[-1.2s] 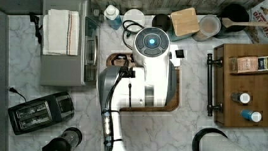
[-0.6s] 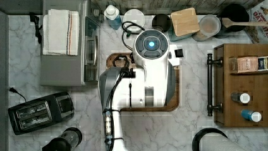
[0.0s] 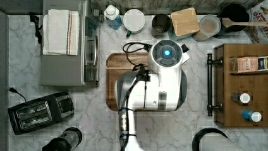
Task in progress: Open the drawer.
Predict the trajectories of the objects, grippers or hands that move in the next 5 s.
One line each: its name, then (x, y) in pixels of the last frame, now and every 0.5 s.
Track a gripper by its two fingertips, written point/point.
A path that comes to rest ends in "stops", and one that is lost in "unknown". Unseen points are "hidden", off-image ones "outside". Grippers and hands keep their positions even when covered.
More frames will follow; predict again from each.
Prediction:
gripper: (170, 75)/(150, 71) (196, 71)/(176, 68) (218, 71)/(197, 68) (220, 71)/(199, 69) (218, 74)/(199, 74) (217, 81)/(199, 79) (220, 80)/(201, 77) (219, 80)/(201, 78) (216, 83)/(198, 82) (214, 85)/(196, 83) (212, 85)/(194, 84)

